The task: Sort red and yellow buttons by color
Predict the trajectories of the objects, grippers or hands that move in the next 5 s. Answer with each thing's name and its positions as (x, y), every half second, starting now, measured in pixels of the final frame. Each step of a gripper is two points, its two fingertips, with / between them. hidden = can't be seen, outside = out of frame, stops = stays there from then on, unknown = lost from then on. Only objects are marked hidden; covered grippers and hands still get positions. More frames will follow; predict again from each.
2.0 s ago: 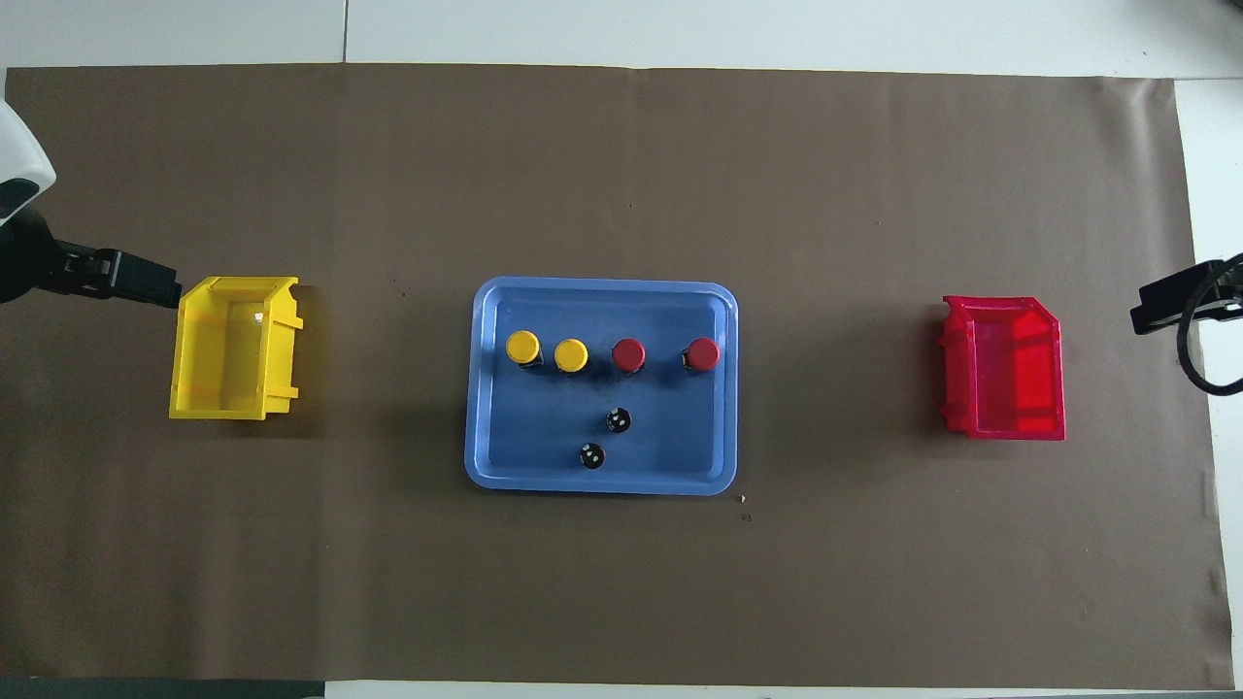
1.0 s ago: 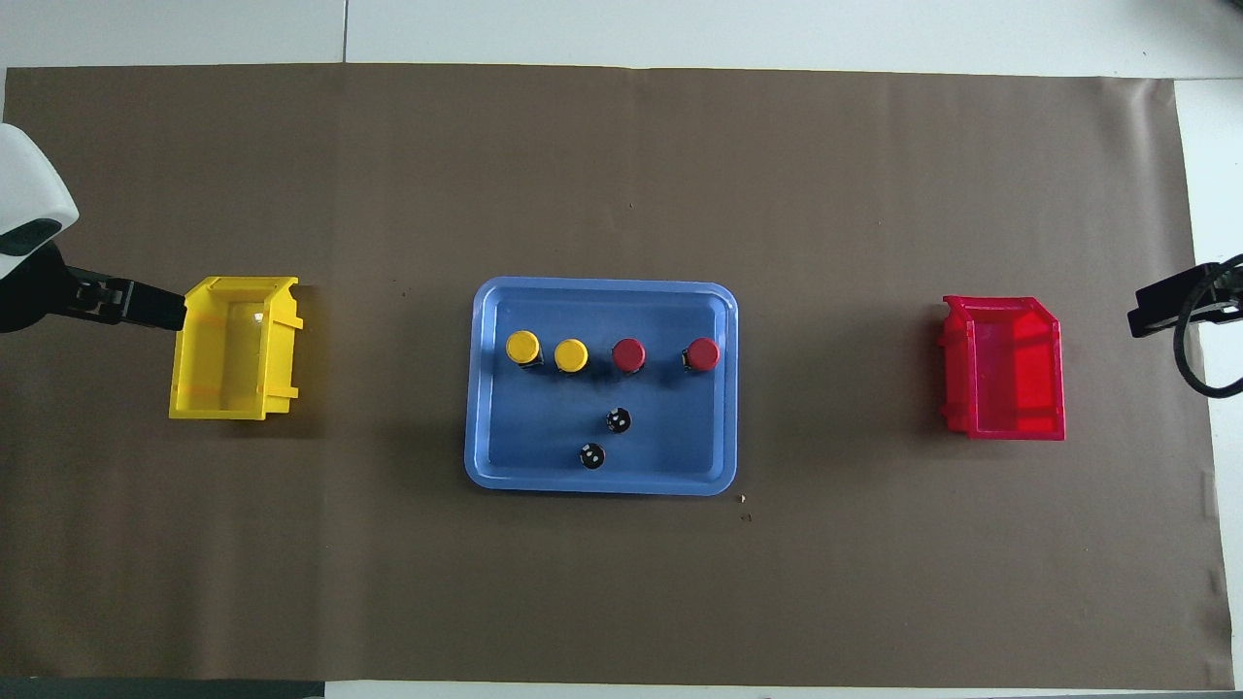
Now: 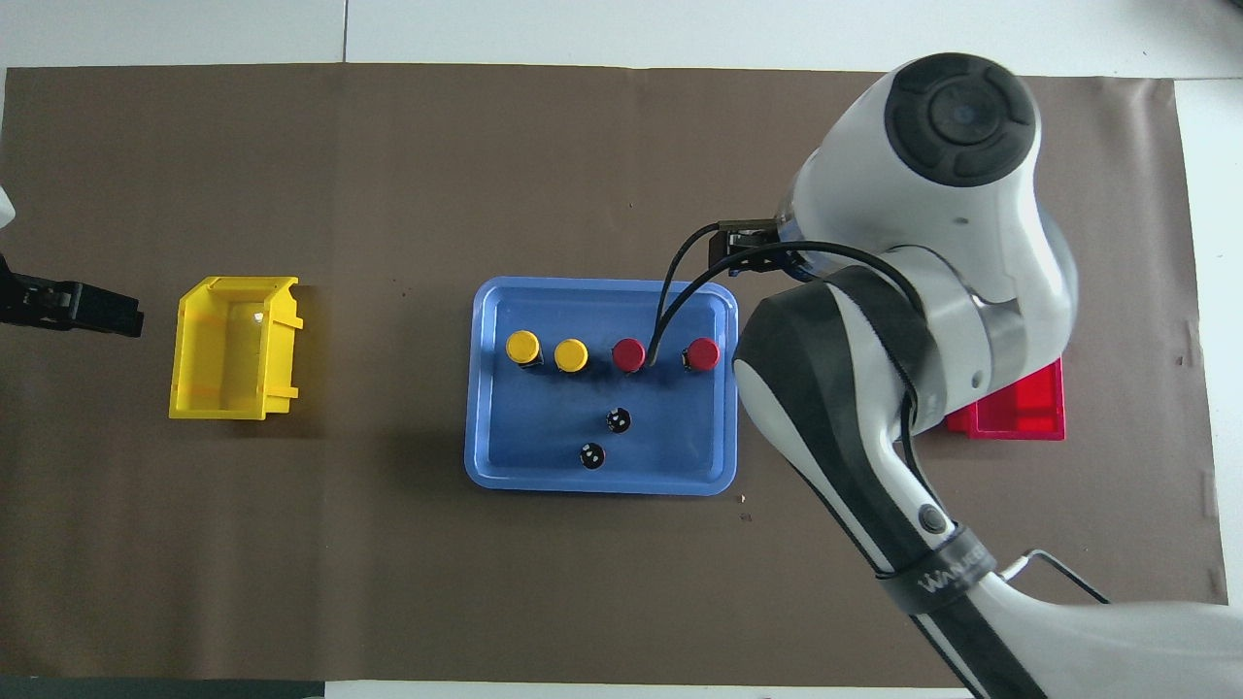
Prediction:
red button: (701, 355) hidden (701, 355) (701, 355) hidden hidden (1023, 346) (1019, 369) (1007, 391) stops
robot's left gripper: (126, 321)/(19, 312) (132, 318)/(26, 314) (138, 317)/(36, 316) (141, 324)/(40, 323) (141, 324)/(41, 324) (144, 327)/(43, 327) (255, 309)/(161, 315) (434, 312)/(353, 325) (480, 316)/(408, 328) (538, 328)/(478, 342) (544, 340)/(493, 351)
robot's right gripper: (810, 268)/(724, 266) (751, 306)/(676, 302) (738, 333)/(673, 331) (736, 341)/(681, 340) (719, 353)/(682, 353) (808, 297)/(772, 297) (1048, 328)/(1011, 333) (1062, 360)/(1028, 365) (1031, 384)/(999, 389) (1020, 395)/(988, 400) (1053, 388)/(1000, 400)

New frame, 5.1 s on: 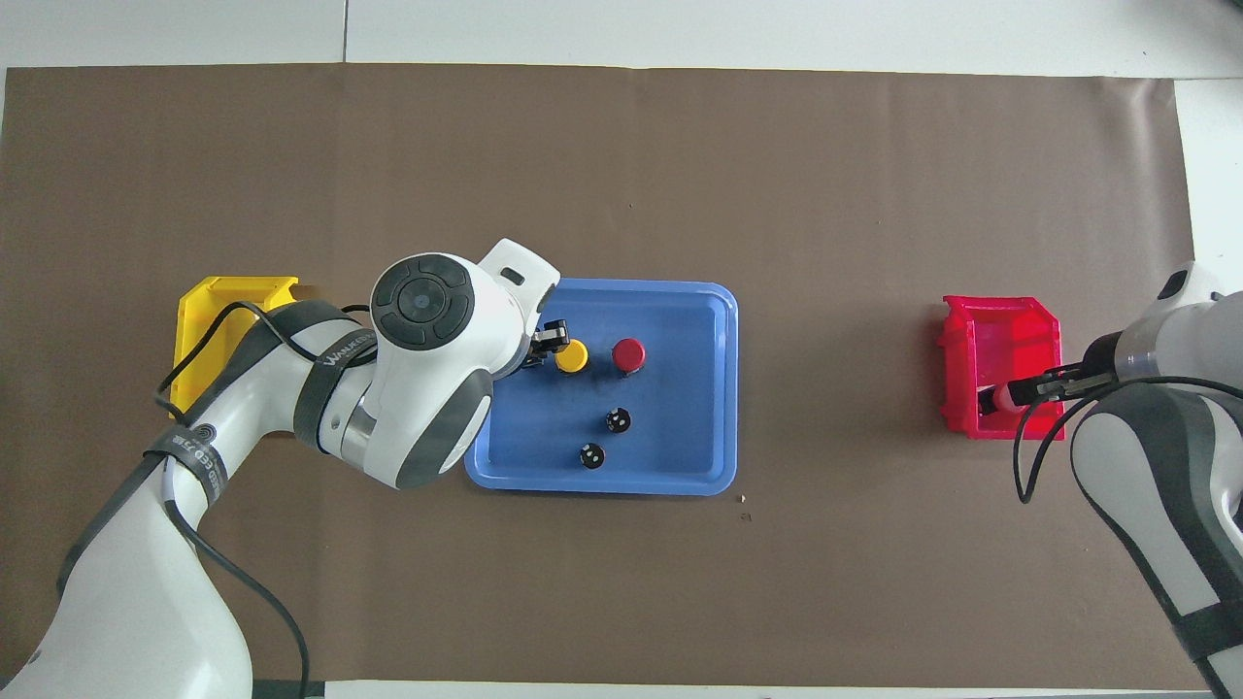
red button: (627, 355) (627, 355) (627, 355) (627, 355) hidden hidden hidden hidden (1002, 313) (1010, 338) (1005, 350)
yellow button: hidden (466, 324) (345, 312) (208, 318) (211, 346) (225, 358) (233, 365) stops
robot's left gripper: (539, 344)/(497, 354) (526, 329)/(495, 337) (345, 291)/(308, 296) (190, 311)/(153, 310) (214, 350)/(181, 348) (236, 366)/(199, 364) (233, 340)/(157, 335) (227, 295)/(141, 294) (497, 313)/(420, 327) (609, 344)/(539, 360) (587, 342)/(547, 351)
robot's right gripper: (1068, 377)/(1014, 389) (1047, 297)/(981, 310) (810, 285)/(742, 285) (643, 333)/(584, 329) (647, 336)/(592, 333) (652, 349)/(602, 346) (646, 351)/(614, 350) (844, 277)/(806, 278) (1058, 295)/(1022, 302) (1050, 332)/(1016, 339) (1028, 340)/(996, 348)

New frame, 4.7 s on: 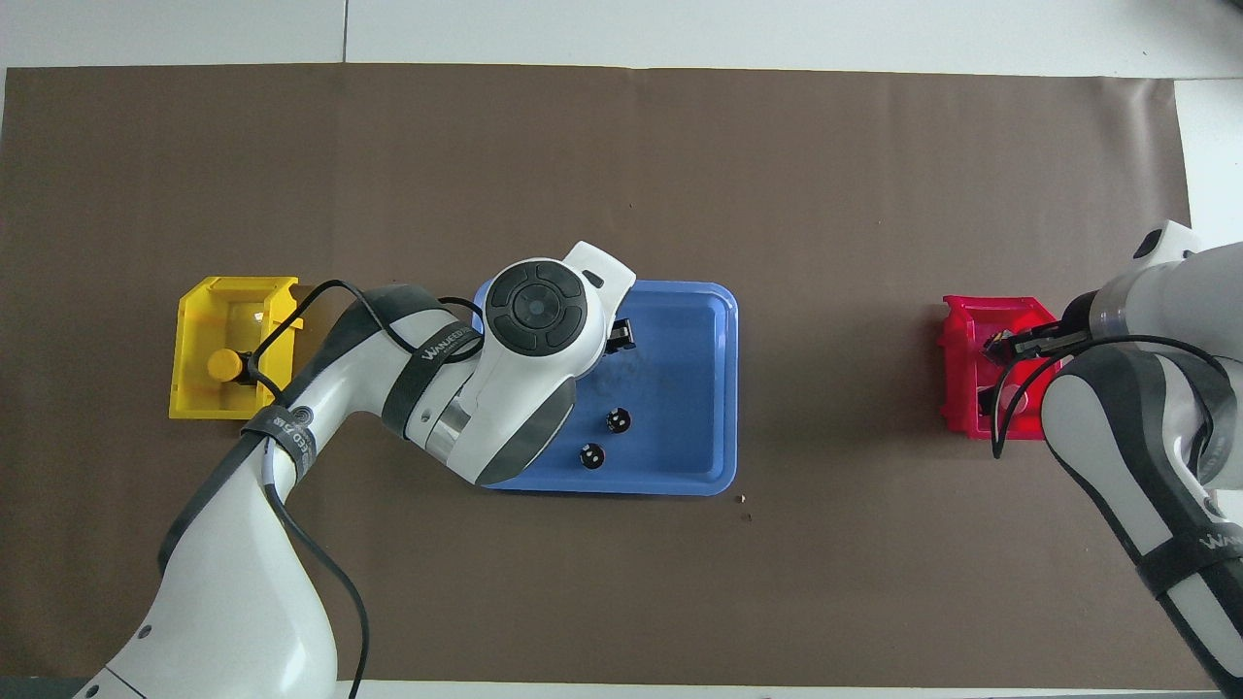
yellow button: hidden hidden (454, 307) (253, 274) (201, 277) (227, 313) stops
robot's left gripper: (603, 341)/(537, 356) (582, 344)/(551, 351) (486, 294)/(451, 302) (251, 258)/(211, 259) (197, 262)/(161, 260) (227, 300)/(193, 298) (248, 313)/(202, 309) (209, 276)/(126, 268) (95, 307)/outside (91, 321)/outside (86, 321)/outside
robot's right gripper: (1042, 336)/(1009, 344) (1025, 343)/(994, 351) (1061, 332)/(1006, 346) (1194, 291)/(1099, 313) outside/(1186, 313) outside/(1183, 307) outside/(1181, 308) outside/(1170, 310) stops

